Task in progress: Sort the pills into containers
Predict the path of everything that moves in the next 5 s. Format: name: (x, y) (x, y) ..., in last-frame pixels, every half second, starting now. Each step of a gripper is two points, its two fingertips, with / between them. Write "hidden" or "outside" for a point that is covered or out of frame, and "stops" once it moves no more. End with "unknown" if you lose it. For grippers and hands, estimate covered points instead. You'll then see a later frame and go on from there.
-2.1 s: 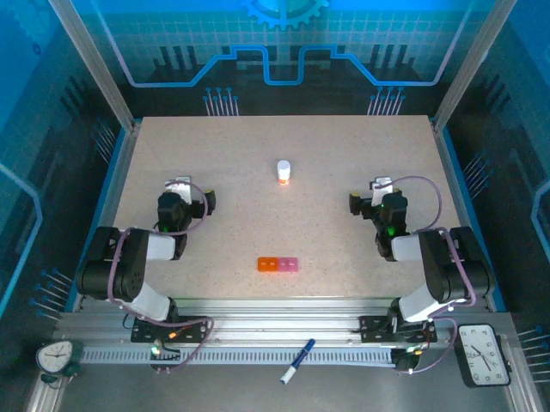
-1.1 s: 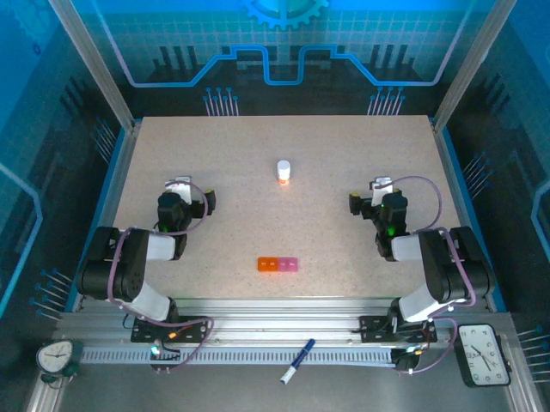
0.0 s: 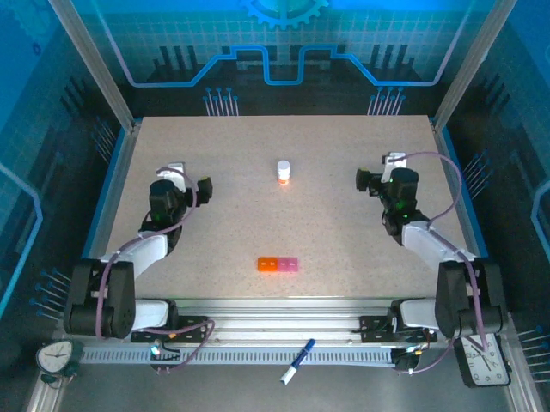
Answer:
orange and pink pill organizer: (278, 264) (278, 264) (278, 264) (278, 263) (279, 259) (283, 253) (289, 245) (289, 245) (288, 245) (288, 246) (288, 236)
robot's left gripper: (175, 180)/(204, 179) (185, 172)/(213, 168) (196, 193)/(224, 187) (190, 197)/(217, 187) (192, 197)/(218, 188) (192, 198)/(219, 188) (195, 197)/(221, 187) stops
robot's right gripper: (365, 170)/(395, 171) (344, 174)/(373, 175) (301, 233)/(327, 221) (283, 274)/(303, 250) (275, 273)/(291, 247) (277, 247)/(298, 226) (274, 231)/(297, 214) (282, 247)/(302, 236) (285, 255)/(304, 246) (283, 256)/(300, 248) (286, 252)/(296, 248)

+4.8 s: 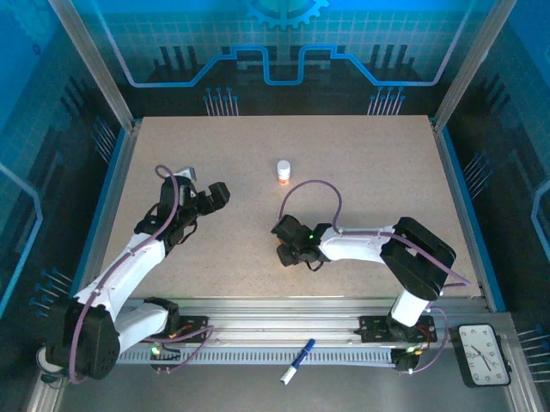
orange and pink pill organizer: (287, 246) (290, 221) (290, 219) (289, 216) (289, 215) (289, 214) (289, 214) (289, 214) (288, 214) (285, 216) (281, 220)
robot's left gripper: (197, 200)/(223, 190) (206, 200)/(229, 189) (243, 195)/(260, 186) (265, 201)/(280, 192) (273, 203)/(288, 194) (275, 200)/(290, 191) (273, 199)/(289, 190) (272, 198)/(289, 189) (275, 197)/(292, 189) (283, 196)/(299, 187) (239, 184)/(257, 172)
robot's right gripper: (285, 254)/(298, 249) (287, 231)/(297, 227) (286, 218)/(295, 215) (283, 220)/(292, 217) (282, 219)/(291, 216) (281, 219)/(290, 216) (281, 218)/(290, 216) (281, 218)/(290, 216) (281, 219)/(290, 216) (280, 220)/(289, 218) (284, 230)/(292, 227)

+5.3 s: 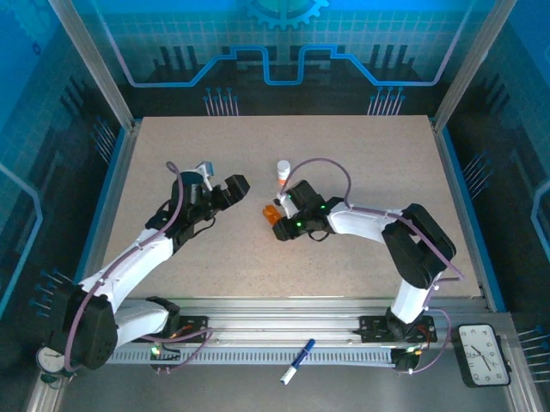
orange and pink pill organizer: (278, 222) (277, 228) (279, 228) (281, 226) (283, 223) (284, 221) (284, 220) (284, 220) (284, 219) (287, 215) (289, 212)
robot's left gripper: (226, 195)/(246, 183) (225, 197)/(245, 185) (226, 195)/(246, 183) (230, 194)/(249, 182) (231, 200)/(254, 190) (237, 214)/(264, 213) (241, 220)/(268, 223) (242, 227)/(269, 232) (241, 222)/(268, 228) (239, 211)/(266, 216) (242, 201)/(270, 206)
robot's right gripper: (277, 232)/(286, 228) (275, 240)/(286, 233) (283, 244)/(298, 233) (308, 228)/(326, 221) (297, 216)/(318, 211) (291, 220)/(312, 216) (291, 222)/(311, 217) stops

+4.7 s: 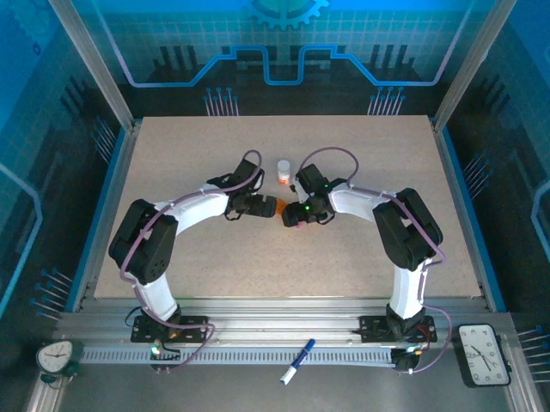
orange and pink pill organizer: (289, 213) (289, 211) (290, 212) (276, 222) (271, 225) (269, 227) stops
robot's left gripper: (241, 205)/(269, 209) (242, 201)/(269, 205) (226, 192)/(255, 193) (224, 196)/(252, 196) (224, 198)/(252, 197) (220, 207)/(248, 206) (217, 210)/(246, 210) (214, 236)/(243, 235) (218, 239)/(247, 238) (220, 224)/(249, 223) (224, 216)/(253, 215)
robot's right gripper: (288, 222)/(307, 217) (289, 220)/(309, 215) (279, 216)/(296, 209) (264, 221)/(278, 214) (259, 229)/(273, 221) (273, 222)/(291, 214) (274, 228)/(293, 220) stops

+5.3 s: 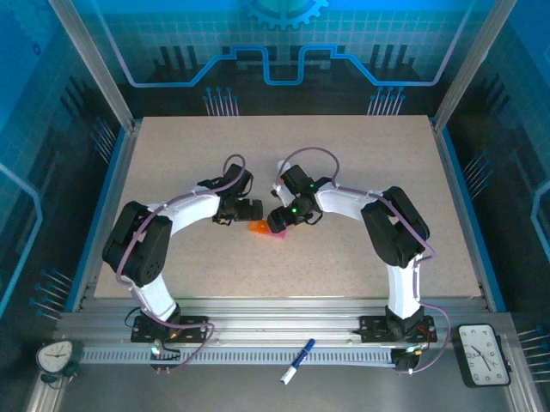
orange and pink pill organizer: (267, 229) (266, 229) (266, 229) (266, 229) (268, 229) (269, 228) (271, 229) (274, 231) (277, 232) (283, 233) (293, 233)
robot's left gripper: (227, 216)/(255, 215) (230, 214)/(258, 213) (234, 213)/(261, 211) (244, 219)/(270, 218) (247, 220)/(273, 219) (249, 224)/(275, 223) (252, 224)/(278, 222) (256, 230)/(282, 229) (259, 233)/(284, 232) (264, 232)/(289, 232) (275, 237)/(300, 240)
robot's right gripper: (273, 228)/(291, 220) (271, 226)/(290, 217) (285, 214)/(308, 205) (283, 240)/(306, 230) (280, 246)/(304, 235) (280, 243)/(305, 234) (282, 242)/(306, 234) (303, 232)/(328, 226) (317, 214)/(344, 212) (320, 211)/(347, 211) (323, 210)/(351, 211)

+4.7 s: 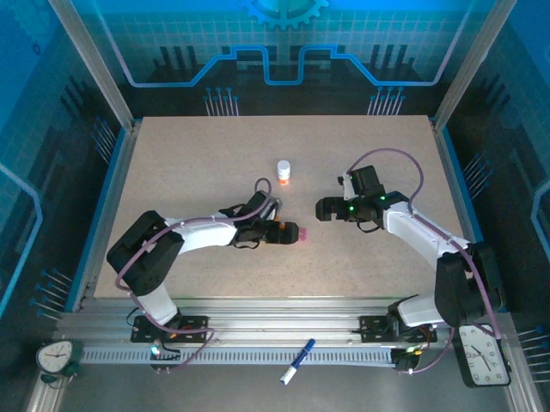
orange and pink pill organizer: (287, 233) (297, 233) stops
robot's left gripper: (268, 235)/(294, 236) (278, 235)/(304, 238) (281, 233)/(307, 236) (263, 211)/(289, 213) (213, 195)/(239, 186) (203, 198)/(229, 187) (207, 200)/(232, 189) (209, 200)/(234, 190) (211, 201)/(235, 191) stops
robot's right gripper: (320, 211)/(347, 211) (325, 208)/(353, 209) (336, 199)/(364, 204) (318, 180)/(344, 184) (282, 161)/(309, 158) (269, 168)/(295, 162) (272, 173)/(293, 168) (275, 177)/(293, 172) (276, 171)/(293, 167) (279, 170)/(288, 168) (282, 166)/(292, 164)

